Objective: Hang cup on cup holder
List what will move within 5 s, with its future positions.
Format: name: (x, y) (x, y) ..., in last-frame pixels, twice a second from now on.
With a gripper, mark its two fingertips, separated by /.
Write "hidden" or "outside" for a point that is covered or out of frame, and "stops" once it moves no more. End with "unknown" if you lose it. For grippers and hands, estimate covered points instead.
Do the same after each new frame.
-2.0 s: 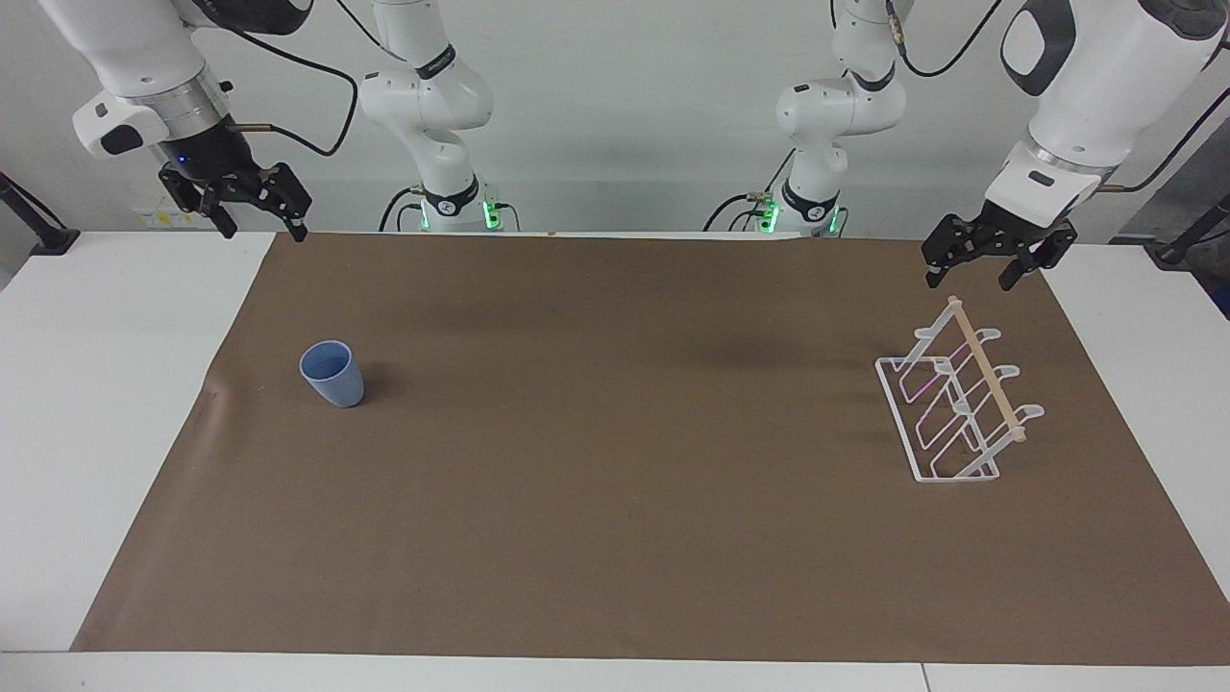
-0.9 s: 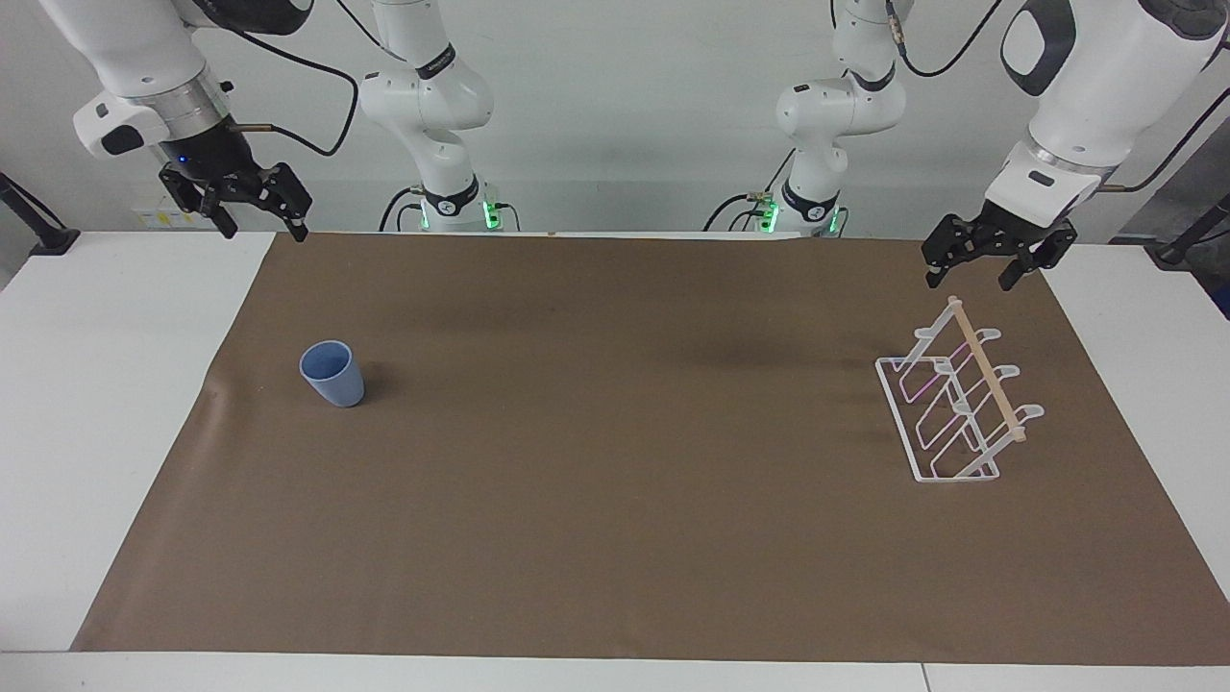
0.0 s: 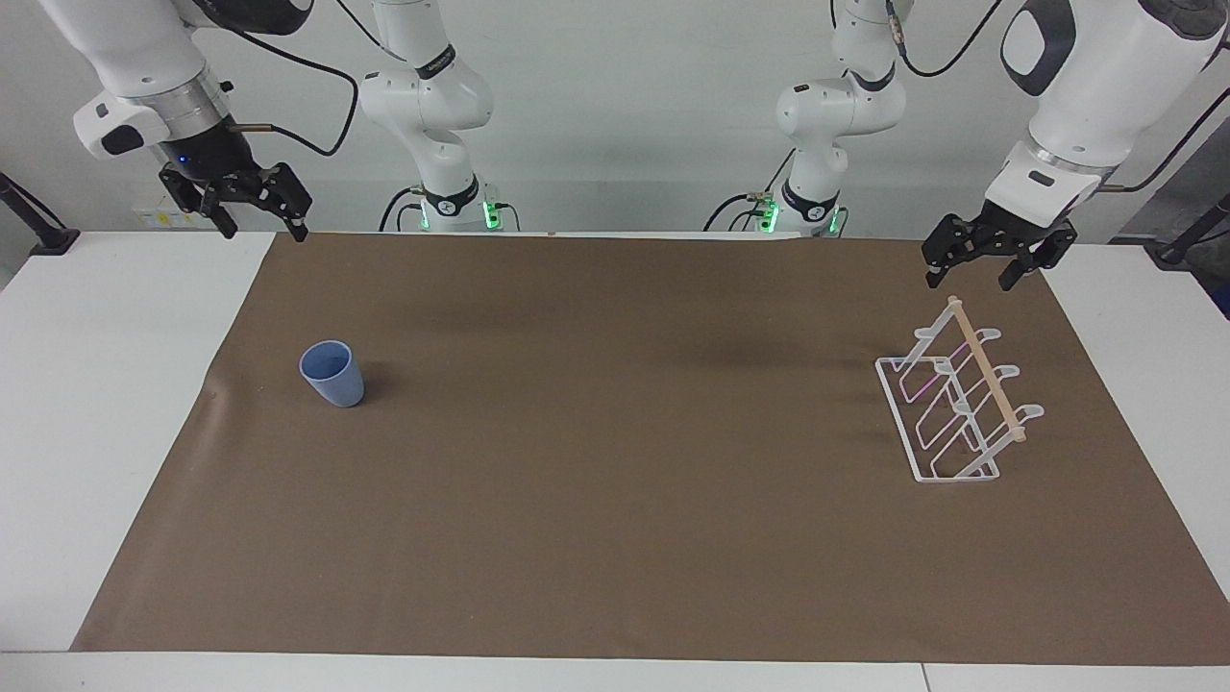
robot's right gripper: (235, 234)/(300, 237) (235, 234)/(301, 237) (235, 235)/(302, 236) (241, 236)/(308, 236) (247, 246)/(314, 245) (294, 300)/(354, 298) (329, 344)/(386, 342) (341, 374)/(396, 369) (344, 378)/(394, 371) (358, 379)/(373, 377) (359, 378)/(363, 377)

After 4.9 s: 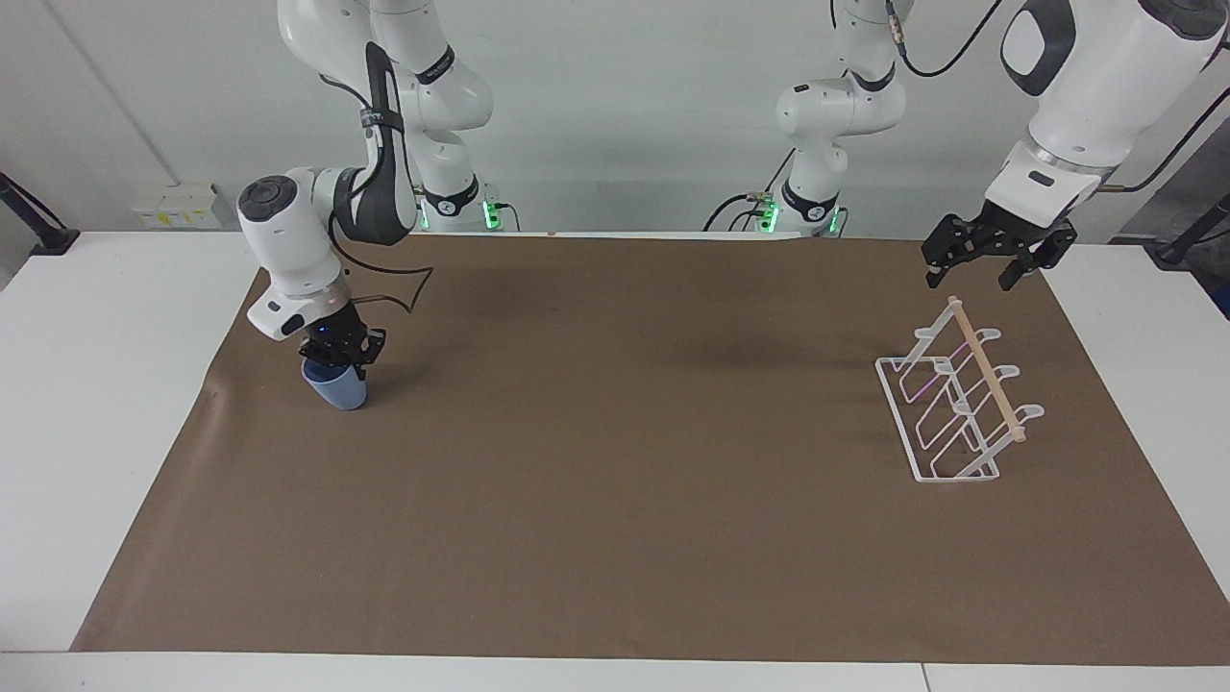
blue cup: (334, 379) (334, 379) (313, 365) (286, 319) (296, 298) (390, 304) (482, 291) (561, 268) (631, 246) (646, 237) (648, 238)
robot's left gripper: (936, 282)/(1004, 283) (936, 282)/(1004, 283) (931, 282)/(999, 284) (912, 286)/(975, 285) (873, 294)/(902, 274) (829, 287)/(838, 258) (770, 278)/(769, 238) (706, 280)/(702, 239) (679, 273)/(674, 235) (673, 278)/(666, 241) (672, 280)/(666, 249)
robot's right gripper: (359, 378)/(363, 377) (359, 378)/(362, 378) (341, 364)/(345, 363) (316, 311)/(320, 310) (328, 287)/(332, 286) (417, 288)/(421, 286) (499, 271)/(502, 269) (579, 248)/(582, 246) (651, 224)/(654, 222) (667, 219)/(670, 216) (667, 220)/(670, 217)

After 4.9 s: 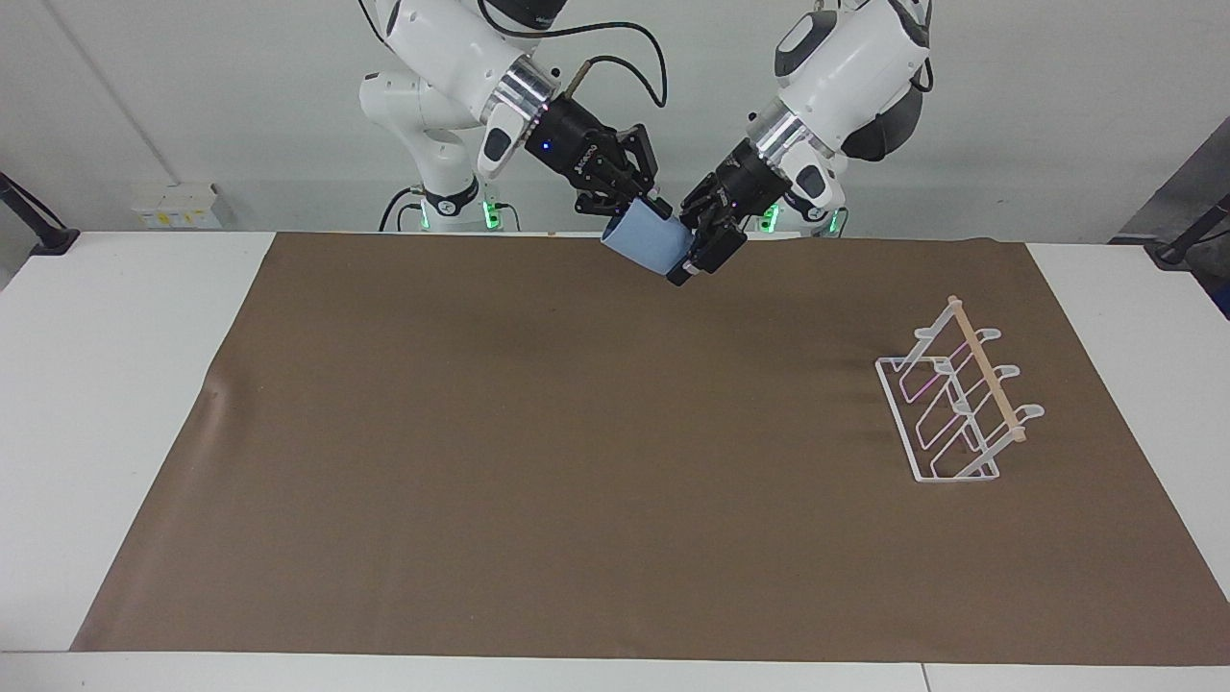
blue cup: (648, 238) (648, 238) (665, 247) (718, 274) (814, 306) (929, 339) (992, 385) (1005, 414) (1007, 420) (999, 418) (988, 415)
robot's left gripper: (675, 281)/(668, 246) (671, 280)/(666, 253) (680, 286)/(674, 258) (750, 318)/(740, 291) (835, 344)/(836, 320) (967, 365)/(983, 339) (1015, 418)/(1043, 386) (1031, 445)/(1057, 414) (1033, 450)/(1061, 419) (1020, 447)/(1047, 417) (1011, 442)/(1037, 413)
robot's right gripper: (668, 219)/(670, 216) (666, 221)/(670, 216) (646, 230)/(683, 192) (628, 241)/(678, 192) (543, 275)/(599, 238) (420, 262)/(484, 237) (320, 244)/(392, 236) (288, 253)/(360, 247) (282, 273)/(355, 267) (269, 285)/(341, 281) (282, 286)/(352, 282)

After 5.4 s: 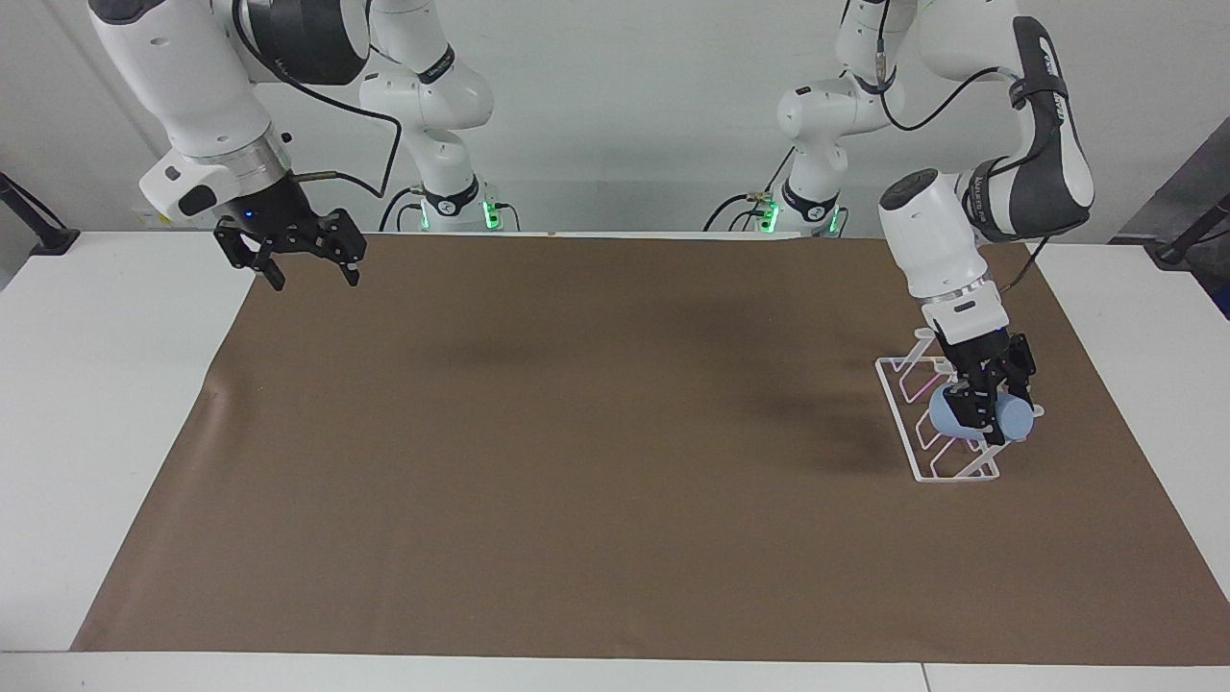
blue cup: (980, 413) (957, 425) (948, 427) stops
robot's left gripper: (1002, 441)/(1028, 413) (1004, 441)/(1038, 404) (992, 442)/(1023, 406) (940, 444)/(967, 411) (927, 407)/(950, 373) (929, 338)/(970, 309) (963, 314)/(1025, 298) (957, 267)/(1027, 261) (958, 261)/(1029, 257) (963, 270)/(1028, 267) (955, 268)/(1022, 267)
robot's right gripper: (284, 285)/(353, 281) (267, 280)/(336, 278) (257, 255)/(329, 252) stops

